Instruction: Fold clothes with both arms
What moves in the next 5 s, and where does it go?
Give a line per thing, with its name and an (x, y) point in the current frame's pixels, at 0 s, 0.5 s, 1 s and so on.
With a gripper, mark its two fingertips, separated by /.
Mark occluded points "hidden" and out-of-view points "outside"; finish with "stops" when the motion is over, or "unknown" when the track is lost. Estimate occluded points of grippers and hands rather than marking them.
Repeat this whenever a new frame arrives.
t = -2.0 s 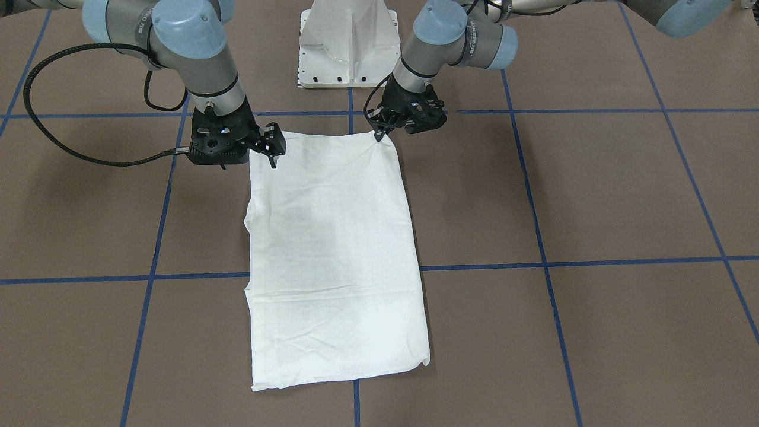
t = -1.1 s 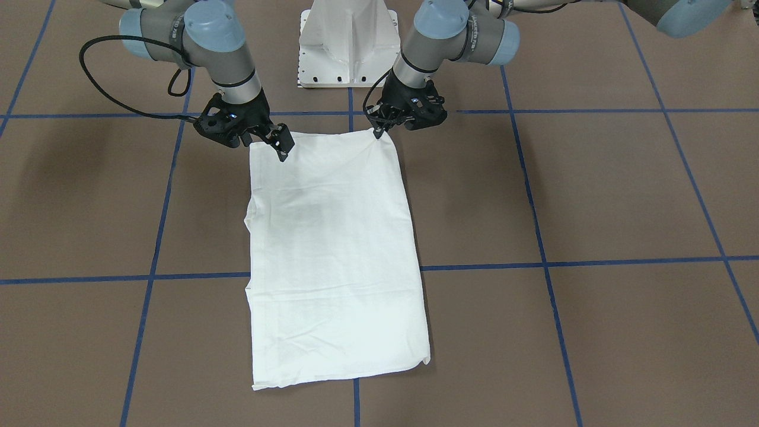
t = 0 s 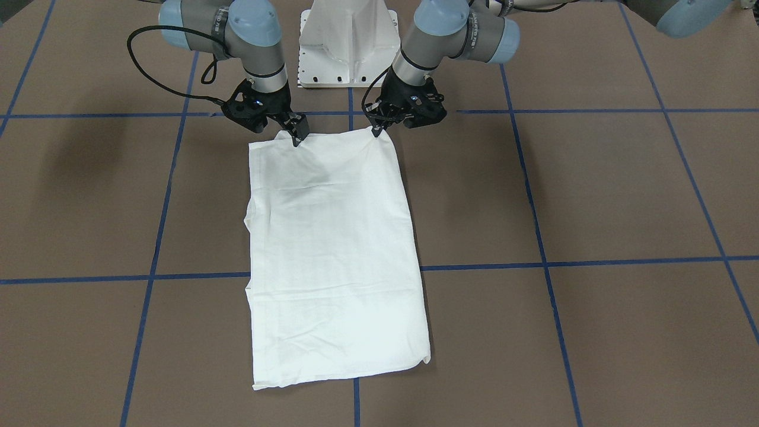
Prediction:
white garment: (333, 260) (333, 260) (333, 260) (333, 260) (333, 260) (333, 259) (333, 259) (333, 257) (340, 225) (350, 174) (360, 133)
robot's left gripper: (377, 134)/(375, 134) (377, 134)/(375, 134) (377, 134)/(375, 135) (378, 135)/(376, 135) (378, 135)/(376, 135) (377, 135)/(375, 135) (377, 135)/(375, 135) (377, 134)/(375, 134) (379, 116)/(377, 116) (381, 59)/(379, 59) (392, 12)/(390, 12)
robot's right gripper: (296, 145)/(265, 128) (295, 148)/(265, 132) (294, 150)/(264, 134) (296, 149)/(272, 136) (292, 148)/(276, 139) (292, 149)/(275, 140) (285, 145)/(284, 145) (291, 141)/(290, 140) (299, 125)/(298, 124) (310, 73)/(309, 72) (313, 45)/(311, 44)

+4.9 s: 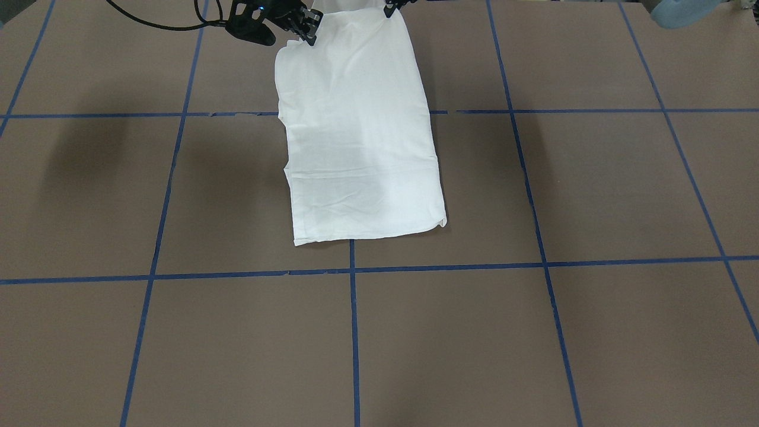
white garment: (359, 132) (364, 141) (365, 164) (366, 178) (368, 190) stops
robot's left gripper: (390, 15)/(388, 15) (397, 43)/(395, 43) (410, 109)/(408, 110) (412, 141)/(409, 141) (415, 166)/(413, 166) (424, 180)/(421, 180) (441, 194)/(417, 202) (465, 197)/(429, 208) (551, 222)/(508, 228) (729, 229)/(675, 225) outside
robot's right gripper: (313, 43)/(311, 43) (318, 71)/(316, 70) (324, 112)/(322, 112) (329, 147)/(327, 146) (333, 166)/(331, 165) (330, 176)/(328, 175) (333, 198)/(308, 183) (332, 205)/(295, 187) (288, 231)/(245, 221) (100, 278)/(44, 277) outside

